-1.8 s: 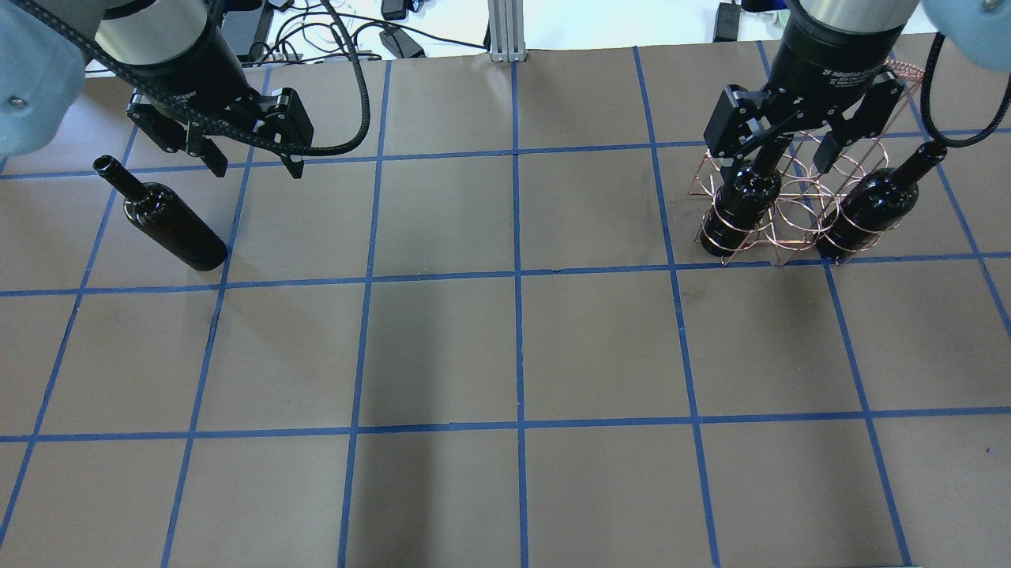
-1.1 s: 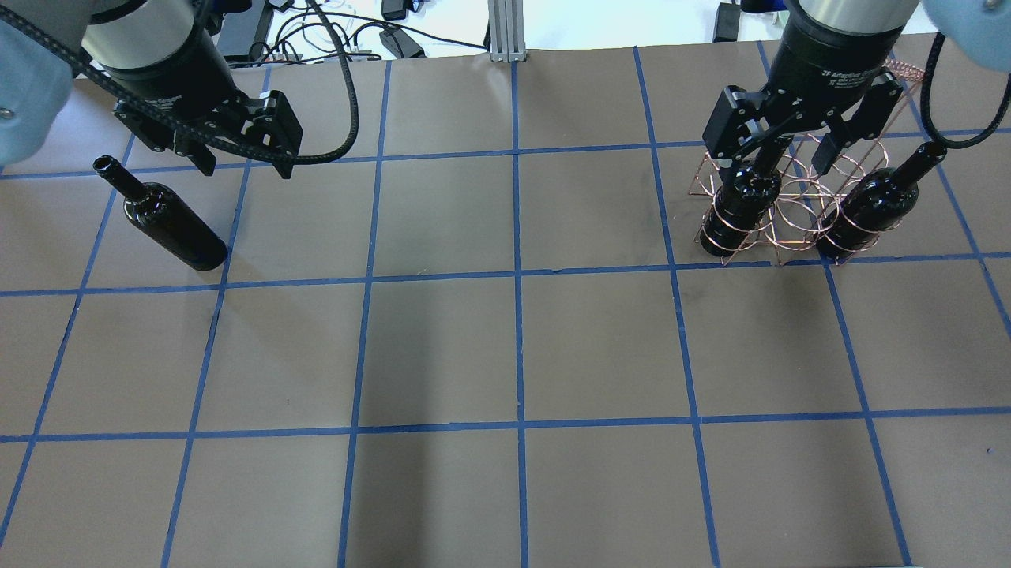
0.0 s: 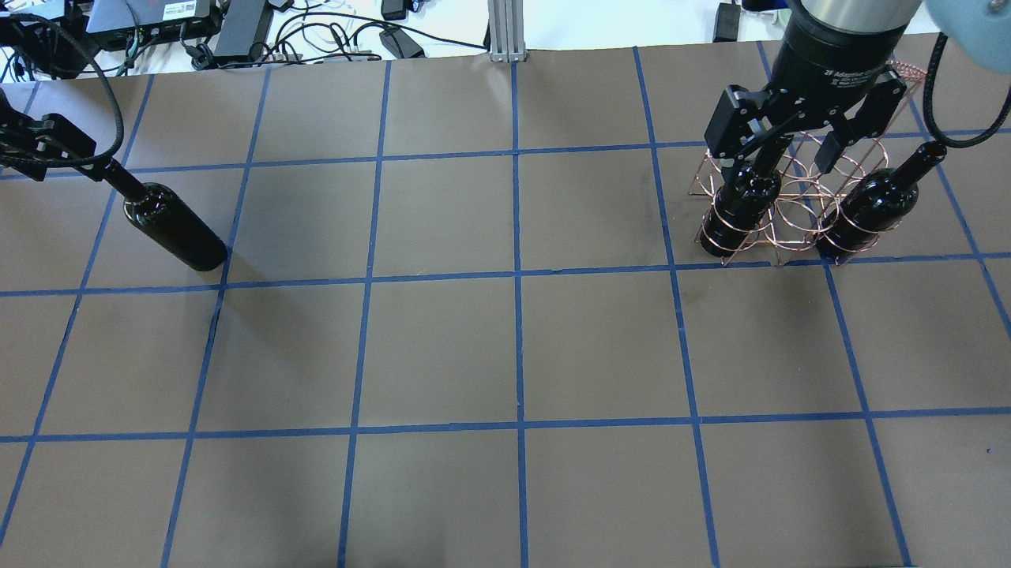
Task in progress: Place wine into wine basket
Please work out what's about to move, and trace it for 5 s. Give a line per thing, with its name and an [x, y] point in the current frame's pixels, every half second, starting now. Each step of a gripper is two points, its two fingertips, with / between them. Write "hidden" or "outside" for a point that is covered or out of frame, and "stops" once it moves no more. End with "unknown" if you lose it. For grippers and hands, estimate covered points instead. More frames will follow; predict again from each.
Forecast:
dark wine bottle: [167, 219] [167, 219] [167, 219] [167, 219] [167, 219] [167, 220] [166, 221] [224, 215] [295, 216] [390, 266] [464, 330]
robot's left gripper: [41, 174]/[96, 173] [78, 178]/[128, 178] [90, 177]/[137, 176] [117, 171]/[157, 171] [120, 168]/[153, 169] [114, 177]/[141, 177] [115, 179]/[135, 178] [130, 167]/[152, 166] [260, 163]/[285, 160] [375, 234]/[401, 226] [443, 298]/[467, 287]

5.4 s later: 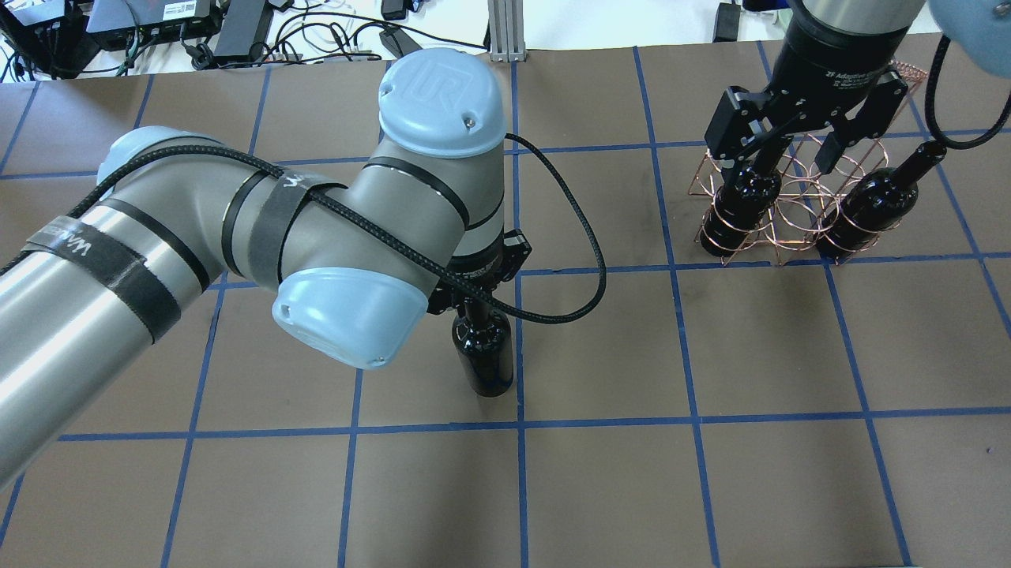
robot's left gripper: [459, 308]/[482, 297] [462, 311]/[485, 300] [463, 315]/[486, 304] [463, 316]/[486, 305] [442, 311]/[494, 287] [335, 248]/[412, 232] [131, 202]/[216, 200] [2, 206]/[90, 198] outside/[19, 204] outside/[16, 205] outside/[23, 203]
robot's right gripper: [730, 180]/[818, 168] [729, 181]/[817, 169] [729, 182]/[817, 170] [728, 181]/[816, 170] [735, 179]/[825, 167] [731, 182]/[820, 170] [660, 190]/[747, 171] [516, 247]/[599, 225] [462, 299]/[544, 279] [442, 338]/[518, 320] [443, 338]/[507, 324]

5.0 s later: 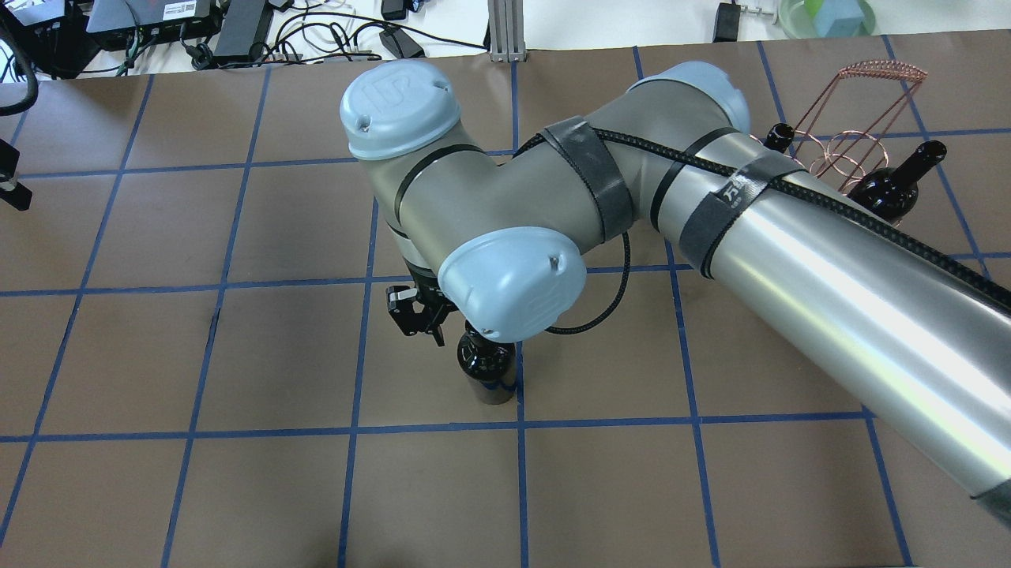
dark wine bottle: [487, 358] [487, 358] [487, 358] [487, 358] [487, 356] [487, 352] [531, 300] [644, 236] [792, 207] [871, 171] [881, 154]
robot's left gripper: outside/[23, 203] outside/[27, 203] outside/[33, 201] outside/[36, 201] outside/[38, 200] outside/[41, 200] outside/[42, 202] [1, 207]/[88, 188] [152, 186]/[242, 164] [225, 177]/[313, 162] [207, 157]/[295, 151]
robot's right gripper: [443, 338]/[507, 324] [452, 339]/[499, 328] [454, 342]/[502, 330] [457, 347]/[508, 335] [468, 349]/[500, 341] [473, 339]/[498, 332] [497, 276]/[523, 268] [640, 208]/[669, 200] [809, 178]/[840, 167] [940, 121]/[969, 107] [928, 109]/[954, 96]

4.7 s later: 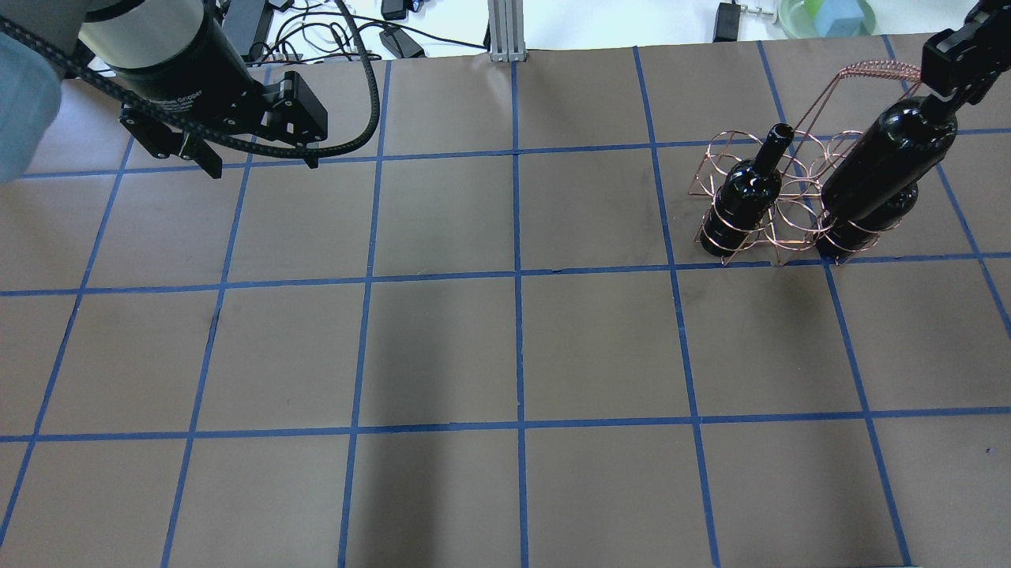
dark wine bottle: [893, 155] [872, 154] [851, 153] [842, 162] [839, 169] [835, 175] [830, 181] [824, 188] [820, 192] [813, 198] [810, 200]
robot's left gripper: [223, 171]/[311, 161] [195, 151]/[283, 147] stops
robot's right gripper: [940, 111]/[968, 97] [916, 107]/[942, 95] [890, 111]/[914, 99] [882, 121]/[906, 111] [879, 128]/[902, 118] [875, 136]/[897, 125] [867, 141]/[889, 131] [859, 148]/[880, 138] [854, 154]/[874, 145] [848, 163]/[868, 154] [846, 170]/[866, 161]

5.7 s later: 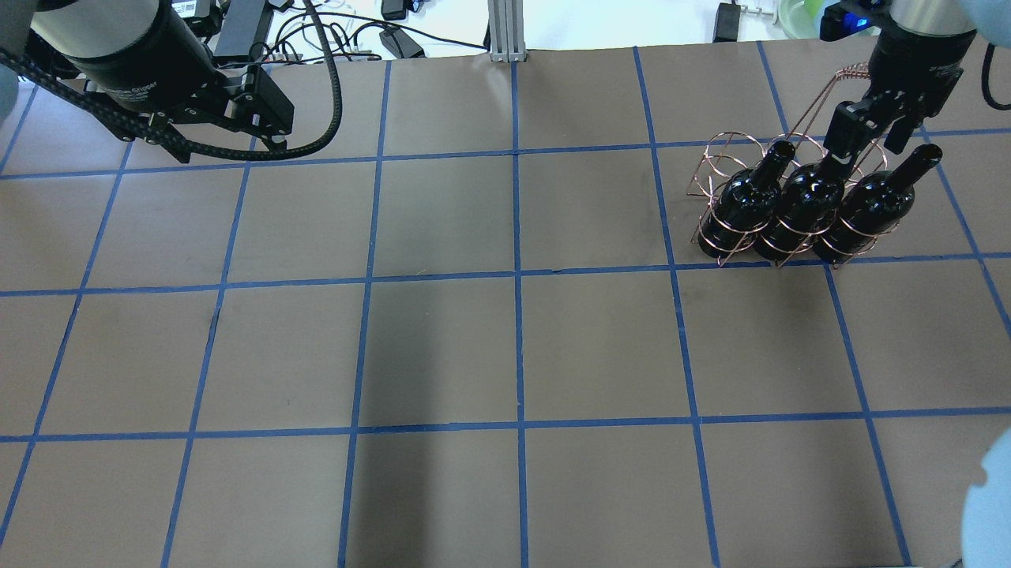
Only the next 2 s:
robot's right gripper: [845, 170]/[893, 148] [857, 138]/[929, 108] [782, 102]/[869, 88] [716, 114]/[806, 108] [684, 132]/[773, 126]

